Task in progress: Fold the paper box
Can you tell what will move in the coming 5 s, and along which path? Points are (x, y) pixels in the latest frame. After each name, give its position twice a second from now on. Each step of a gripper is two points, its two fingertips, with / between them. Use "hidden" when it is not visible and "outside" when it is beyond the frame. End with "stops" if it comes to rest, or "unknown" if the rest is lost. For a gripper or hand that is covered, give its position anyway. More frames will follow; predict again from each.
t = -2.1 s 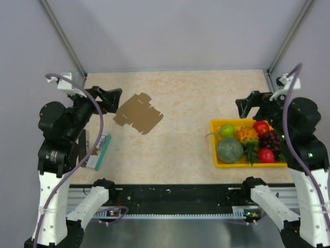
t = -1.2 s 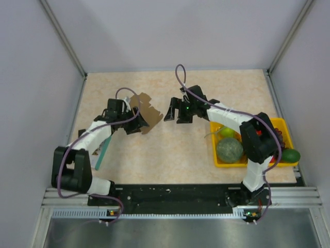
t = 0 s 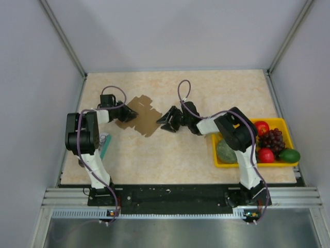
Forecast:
robot's left gripper: (136, 116)/(137, 114) (138, 117)/(139, 115) (140, 118)/(141, 117) (141, 120)/(142, 118) (146, 121)/(147, 119) (147, 122)/(148, 120) (146, 124)/(148, 121) (129, 108)/(132, 105) (132, 117)/(134, 116) (135, 118)/(136, 117) (131, 117)/(138, 110)
robot's right gripper: (156, 122)/(161, 127) (154, 121)/(157, 127) (160, 126)/(165, 130) (157, 124)/(161, 130) (157, 123)/(160, 128) (156, 122)/(159, 126) (154, 121)/(156, 124) (155, 122)/(158, 126) (153, 121)/(157, 125) (151, 122)/(154, 125) (157, 123)/(157, 123)

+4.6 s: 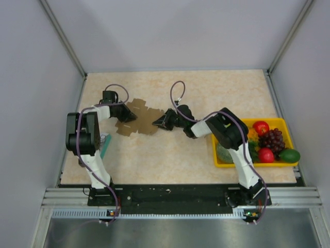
brown cardboard box blank: (140, 118) (149, 116) (166, 117) (170, 118) (168, 111) (170, 119) (174, 134) (176, 141) (180, 141) (181, 136) (179, 132)
robot's left gripper: (136, 118)/(137, 117) (130, 115)/(138, 108) (132, 117)/(139, 113) (154, 120)/(154, 121) (154, 116)/(154, 116) (157, 120)/(157, 120) (166, 134)/(166, 134) (168, 137)/(168, 137) (163, 125)/(168, 133) (151, 117)/(156, 122) (158, 121)/(158, 122)
robot's right gripper: (152, 123)/(153, 124) (163, 119)/(163, 119) (185, 123)/(185, 123) (192, 126)/(192, 126) (194, 123)/(199, 122) (205, 102)/(219, 95) (180, 119)/(184, 106) (180, 125)/(181, 120) (184, 128)/(184, 128) (196, 118)/(196, 118) (198, 115)/(198, 115)

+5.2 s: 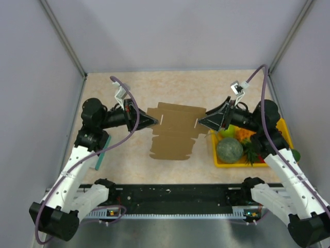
brown cardboard box blank: (176, 130) (178, 144) (179, 149) (180, 147) (179, 149) (179, 151) (178, 153) (180, 155) (179, 156) (182, 152) (185, 144)
robot's left gripper: (158, 120)/(158, 120) (161, 132)/(161, 132) (164, 134)/(164, 135) (155, 106)/(161, 112) (169, 111)/(171, 112) (173, 119)/(172, 120) (176, 124)/(176, 125) (178, 130)/(178, 132) (178, 130)/(178, 130) (154, 113)/(156, 117) (157, 129)/(157, 131)
robot's right gripper: (198, 119)/(201, 115) (185, 126)/(186, 118) (181, 132)/(181, 132) (182, 130)/(182, 130) (183, 132)/(183, 132) (182, 134)/(182, 134) (181, 136)/(181, 136) (180, 137)/(180, 137) (178, 137)/(178, 137) (180, 135)/(180, 135) (191, 124)/(191, 124)

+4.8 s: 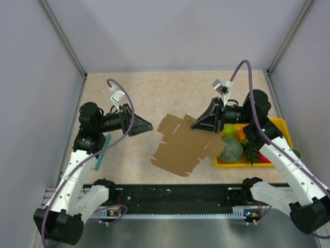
brown cardboard box blank: (185, 144) (184, 144) (184, 146) (183, 144) (182, 141) (182, 142) (182, 143) (181, 144) (180, 144) (179, 144) (177, 143)
robot's left gripper: (152, 124)/(153, 126) (164, 136)/(164, 137) (167, 138)/(166, 141) (168, 138)/(167, 141) (170, 139)/(169, 142) (161, 135)/(160, 139) (161, 131)/(161, 133) (165, 136)/(164, 140) (168, 141)/(167, 143) (168, 140)/(168, 140) (162, 127)/(165, 137)

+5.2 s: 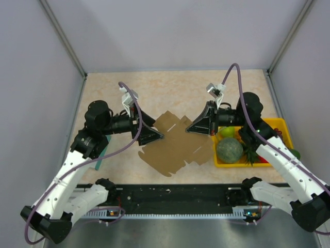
brown cardboard box blank: (176, 144) (177, 150) (178, 150) (178, 149) (183, 146) (182, 149) (182, 148) (180, 146) (178, 148) (178, 148) (178, 143)
robot's left gripper: (159, 123)/(164, 135) (160, 120)/(165, 126) (163, 126)/(163, 126) (164, 126)/(164, 126) (159, 123)/(165, 125) (151, 123)/(160, 124) (151, 127)/(159, 124) (150, 123)/(158, 124) (156, 127)/(163, 129) (160, 129)/(160, 129) (161, 127)/(161, 127)
robot's right gripper: (185, 129)/(185, 129) (183, 134)/(183, 134) (183, 135)/(184, 132) (186, 133)/(187, 133) (189, 131)/(189, 131) (185, 133)/(185, 133) (183, 129)/(183, 129) (181, 128)/(181, 128) (179, 130)/(179, 130) (180, 129)/(181, 128) (181, 116)/(197, 114)

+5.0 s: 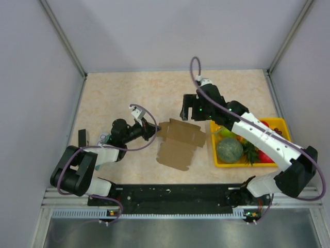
brown cardboard box blank: (178, 143) (176, 140) (176, 139) stops
robot's left gripper: (161, 127)/(161, 127) (157, 125)/(157, 125) (157, 124)/(157, 124) (157, 124)/(157, 124) (153, 123)/(156, 125) (145, 129)/(150, 130) (139, 135)/(143, 134) (148, 129)/(149, 129) (154, 133)/(155, 133) (160, 134)/(162, 134) (160, 133)/(165, 136)
robot's right gripper: (182, 115)/(197, 114) (185, 117)/(188, 132) (184, 118)/(185, 126) (184, 119)/(184, 121) (182, 116)/(182, 116) (182, 119)/(182, 119) (178, 121)/(178, 121) stops

